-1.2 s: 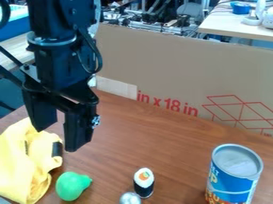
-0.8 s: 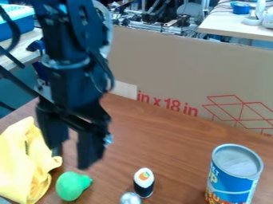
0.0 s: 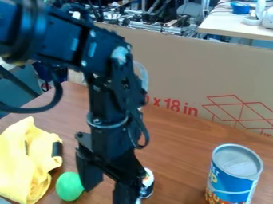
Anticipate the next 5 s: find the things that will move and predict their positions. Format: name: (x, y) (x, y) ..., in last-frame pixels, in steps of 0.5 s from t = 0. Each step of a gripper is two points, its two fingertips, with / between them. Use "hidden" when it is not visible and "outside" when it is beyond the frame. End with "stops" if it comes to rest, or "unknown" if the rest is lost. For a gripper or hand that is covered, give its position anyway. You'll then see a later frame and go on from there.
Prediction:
white salt shaker with silver cap: (130, 202) (130, 202) (129, 202) (126, 202) (123, 199) (154, 126) (180, 96) (182, 112) (184, 127) (184, 135) (183, 136)
black robot gripper: (90, 189)/(122, 202) (104, 196)/(137, 202) (112, 202)/(144, 202) (113, 202)/(140, 202) (113, 202)/(139, 202) (138, 117)/(160, 127) (167, 87)/(186, 97) (171, 103)/(189, 112) (174, 119)/(192, 128) (173, 126)/(194, 136) (168, 109)/(193, 120)

